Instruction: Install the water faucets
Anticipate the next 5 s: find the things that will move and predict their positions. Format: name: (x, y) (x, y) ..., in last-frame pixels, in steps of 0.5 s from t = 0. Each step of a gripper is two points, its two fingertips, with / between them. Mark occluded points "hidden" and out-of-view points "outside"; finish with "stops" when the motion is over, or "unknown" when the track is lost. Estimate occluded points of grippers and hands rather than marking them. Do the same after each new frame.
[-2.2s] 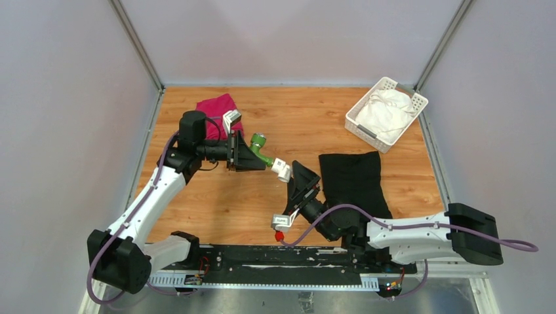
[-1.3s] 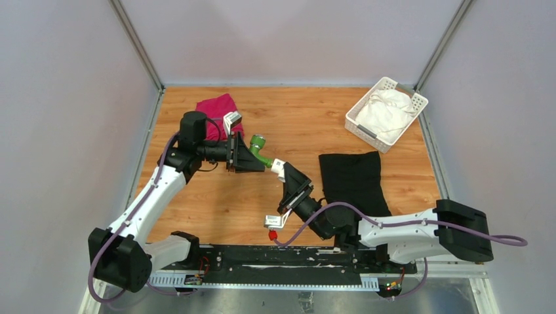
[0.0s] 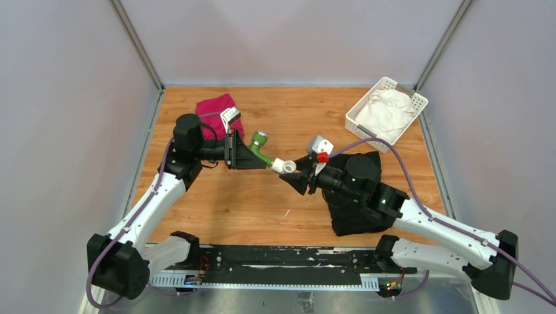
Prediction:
green faucet: (260, 149) (253, 146) (248, 144) (251, 145) (254, 144) (257, 144) (258, 145) (259, 146) (259, 147) (258, 151) (257, 152)
white pipe elbow fitting: (283, 166) (279, 160) (276, 156) (277, 158) (278, 159) (280, 160) (280, 161) (281, 162) (282, 163) (282, 168) (282, 168)
robot's left gripper: (265, 165)/(265, 164) (261, 158)/(262, 159) (257, 155)/(258, 158) (260, 157)/(261, 158) (264, 159)/(264, 158) (264, 160)/(264, 158) (264, 160)/(265, 159) (264, 162)/(265, 160) (264, 163)/(265, 161) (264, 167)/(264, 166) (262, 168)/(262, 169)
robot's right gripper: (280, 174)/(285, 164) (276, 166)/(278, 161) (272, 164)/(270, 162) (293, 169)/(307, 158) (291, 190)/(306, 161) (281, 176)/(290, 156) (282, 168)/(290, 153) (276, 165)/(278, 157) (277, 158)/(278, 154) (278, 168)/(283, 157) (275, 173)/(281, 160)

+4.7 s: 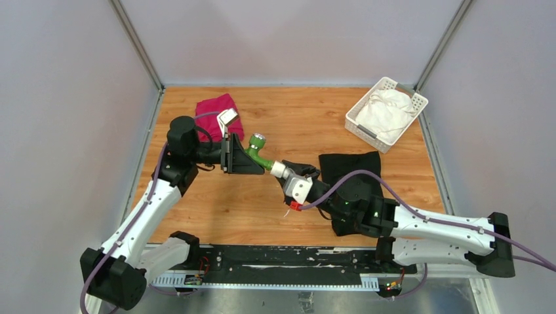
green faucet: (258, 153) (255, 152) (248, 149) (249, 144) (257, 143) (259, 143) (259, 143) (257, 144) (255, 146) (252, 148) (251, 151)
white pipe elbow fitting: (281, 171) (282, 166) (276, 160) (277, 159) (280, 160) (281, 161) (282, 159) (283, 158) (281, 159) (279, 160) (278, 163)
robot's left gripper: (263, 169)/(263, 169) (262, 168)/(262, 168) (257, 163)/(258, 164) (258, 157)/(259, 158) (264, 157)/(265, 155) (265, 160)/(266, 157) (265, 161)/(265, 158) (265, 161)/(265, 159) (264, 163)/(264, 163) (259, 164)/(259, 166) (257, 166)/(258, 168)
robot's right gripper: (276, 173)/(282, 161) (275, 172)/(279, 161) (270, 166)/(270, 161) (295, 164)/(311, 149) (286, 180)/(301, 155) (279, 168)/(284, 157) (277, 160)/(278, 157) (279, 159)/(282, 151) (280, 164)/(286, 152) (276, 164)/(278, 157) (287, 172)/(297, 154)

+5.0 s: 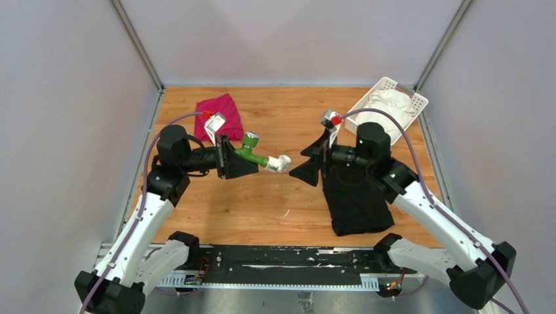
green faucet: (251, 151) (249, 134) (250, 141) (251, 145) (251, 145) (252, 146) (253, 148) (252, 154) (249, 154) (250, 151) (251, 141)
white pipe elbow fitting: (278, 163) (276, 146) (275, 153) (276, 157) (277, 158) (277, 160) (278, 163) (277, 169) (275, 169) (275, 168) (278, 157)
robot's left gripper: (257, 166)/(258, 168) (255, 151)/(257, 151) (255, 157)/(258, 156) (257, 161)/(259, 160) (257, 162)/(259, 161) (257, 162)/(259, 162) (257, 166)/(259, 166) (255, 175)/(256, 176) (254, 173)/(255, 175) (255, 169)/(256, 169) (258, 160)/(259, 160)
robot's right gripper: (290, 171)/(300, 153) (294, 180)/(308, 152) (283, 171)/(293, 147) (272, 171)/(273, 157) (272, 157)/(277, 148) (276, 152)/(279, 147) (277, 157)/(281, 149) (274, 175)/(279, 162) (270, 178)/(272, 168) (294, 172)/(308, 149) (288, 180)/(303, 152)

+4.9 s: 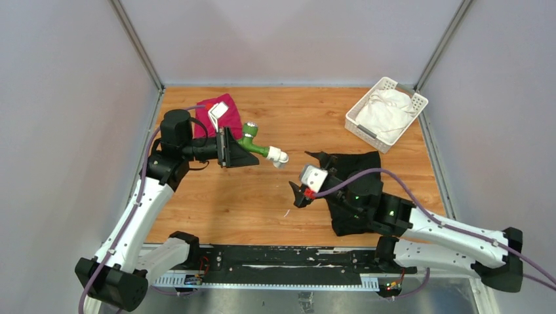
robot's right gripper: (290, 180)/(305, 151) (276, 170)/(287, 149) (278, 161)/(287, 146) (274, 159)/(285, 142) (272, 155)/(278, 145) (272, 166)/(279, 151) (268, 175)/(274, 160) (270, 174)/(276, 153) (292, 178)/(303, 151) (281, 186)/(291, 158) (277, 172)/(286, 153)

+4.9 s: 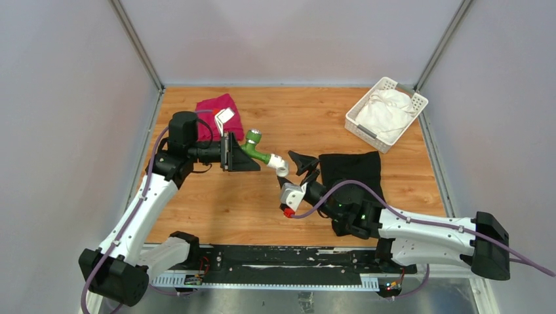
white pipe elbow fitting: (279, 165) (279, 163) (280, 159) (279, 157) (276, 162) (277, 163) (279, 156) stops
robot's right gripper: (277, 175)/(287, 152) (277, 170)/(285, 155) (278, 162)/(284, 150) (274, 165)/(277, 154) (268, 164)/(265, 160) (283, 151)/(276, 148) (313, 148)/(334, 128) (287, 171)/(299, 148) (277, 160)/(282, 147) (279, 152)/(282, 146) (281, 156)/(287, 145)

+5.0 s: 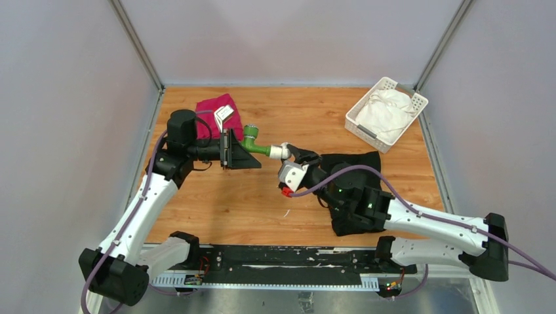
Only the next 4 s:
green faucet: (253, 143) (250, 144) (250, 143) (261, 136) (275, 128) (272, 138) (254, 140) stops
white pipe elbow fitting: (280, 152) (275, 152) (271, 151) (277, 145) (288, 137) (288, 143) (274, 144) stops
robot's left gripper: (260, 165)/(261, 164) (258, 168)/(258, 167) (259, 164)/(260, 164) (265, 154)/(267, 153) (282, 143)/(283, 141) (276, 149)/(288, 140) (254, 146)/(273, 143) (232, 131)/(256, 134) (203, 122)/(232, 122)
robot's right gripper: (281, 155)/(287, 145) (276, 160)/(281, 149) (274, 170)/(288, 145) (309, 156)/(330, 144) (310, 157)/(332, 146) (318, 159)/(342, 148) (324, 158)/(348, 148) (326, 158)/(351, 148) (329, 152)/(355, 142)

